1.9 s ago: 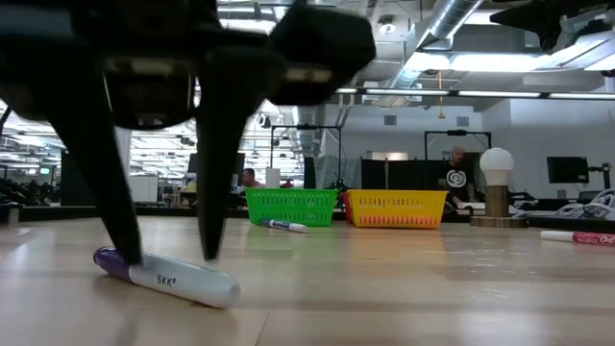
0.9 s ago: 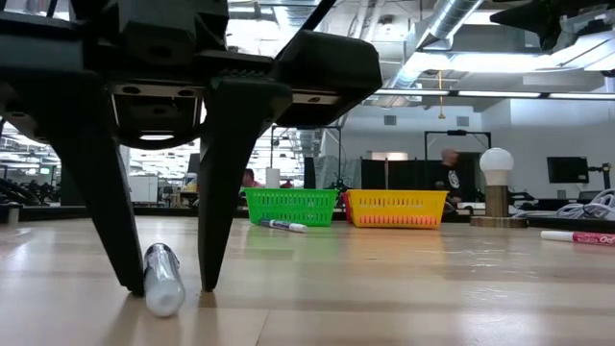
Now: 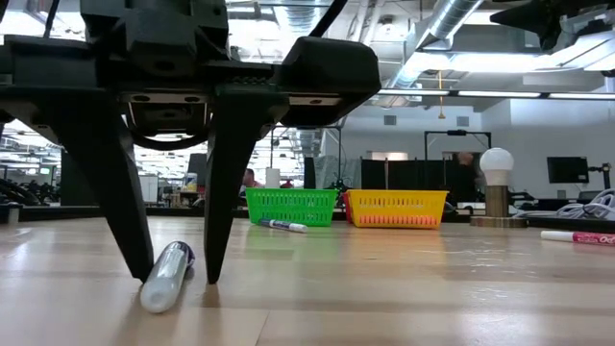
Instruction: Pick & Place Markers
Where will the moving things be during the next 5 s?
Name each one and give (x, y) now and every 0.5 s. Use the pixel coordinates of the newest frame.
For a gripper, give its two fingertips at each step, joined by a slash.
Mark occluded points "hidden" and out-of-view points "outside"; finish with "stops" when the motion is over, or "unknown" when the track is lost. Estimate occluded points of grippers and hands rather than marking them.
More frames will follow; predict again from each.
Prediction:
purple-capped marker: (167, 277) (172, 275) (186, 272) (194, 272) (192, 272) (249, 183) (306, 94) hidden hidden (371, 33) (367, 67)
robot's left gripper: (152, 311)/(205, 301) (159, 308)/(211, 298) (167, 306)/(217, 296) (175, 312)/(192, 309) (179, 310)/(197, 307) (221, 244)/(238, 240) (302, 108)/(314, 102) outside outside (369, 31)/(376, 24) (366, 66)/(372, 61)

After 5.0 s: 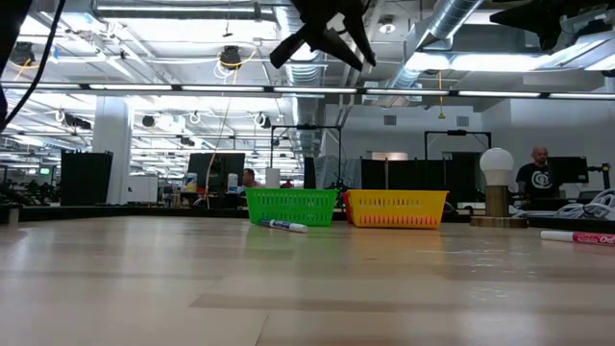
purple-capped marker: (367, 67) (342, 61) (315, 87) (307, 123) (303, 154) (298, 180) (293, 190) (293, 191) (292, 192) (291, 215) (291, 215)
robot's left gripper: (366, 66)/(372, 61) (341, 62)/(346, 59) (317, 87)/(320, 86) (311, 125)/(313, 124) (307, 159)/(309, 158) (299, 180)/(301, 180) (293, 192)/(293, 192) (293, 192)/(293, 192) (292, 192)/(293, 193) (292, 193)/(292, 193) (300, 122)/(304, 120)
robot's right gripper: (490, 3)/(488, 21) (490, 3)/(488, 21) (490, 3)/(488, 21) (490, 3)/(488, 21) (495, 28)/(493, 43) (495, 28)/(493, 43) (496, 24)/(493, 39) stops

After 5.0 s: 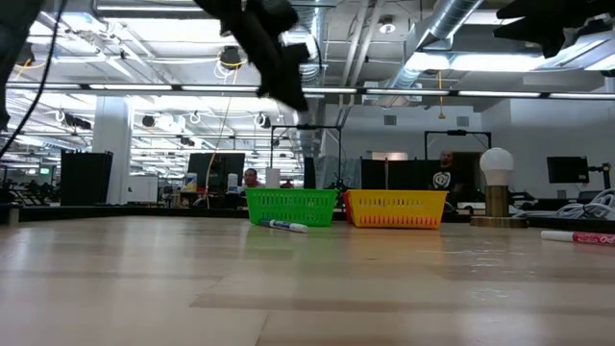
robot's left gripper: (300, 122)/(304, 120) (314, 10)/(319, 0) outside outside outside outside outside outside outside/(47, 54) outside outside

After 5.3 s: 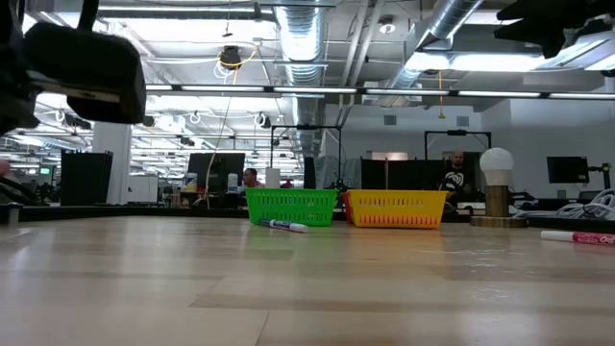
green marker: hidden hidden hidden hidden hidden hidden (1, 243) (8, 244) (58, 230) (152, 137) (233, 65)
robot's left gripper: outside outside outside outside outside outside outside outside (68, 236)/(86, 235) (177, 134)/(188, 130) (243, 70)/(250, 65)

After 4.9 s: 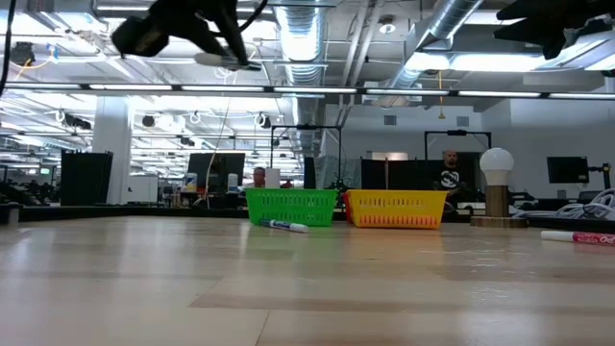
green marker: (227, 62) (259, 76) (279, 98) (293, 133) (302, 167) (303, 168) (299, 175) (297, 187) (296, 194) (292, 213) (292, 213)
robot's left gripper: (234, 73)/(242, 67) (265, 80)/(271, 75) (288, 99)/(293, 95) (302, 125)/(305, 122) (300, 172)/(302, 171) (302, 172)/(303, 171) (296, 176)/(297, 176) (294, 190)/(295, 190) (294, 191)/(295, 191) (295, 178)/(298, 178) (304, 102)/(310, 95)

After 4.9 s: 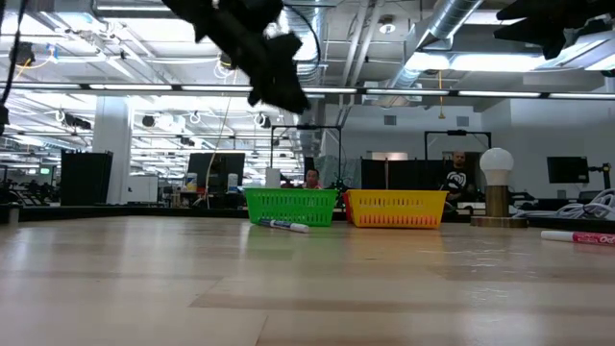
robot's left gripper: (301, 121)/(307, 116) (318, 49)/(325, 34) outside outside (291, 87)/(301, 67) (281, 121)/(296, 102) (287, 103)/(297, 88) (327, 103)/(339, 88) (281, 172)/(300, 165) (279, 201)/(299, 195) (276, 220)/(295, 214)
robot's right gripper: (496, 22)/(493, 37) (496, 21)/(493, 38) (509, 1)/(499, 24) outside outside outside/(511, 9) outside/(508, 13) stops

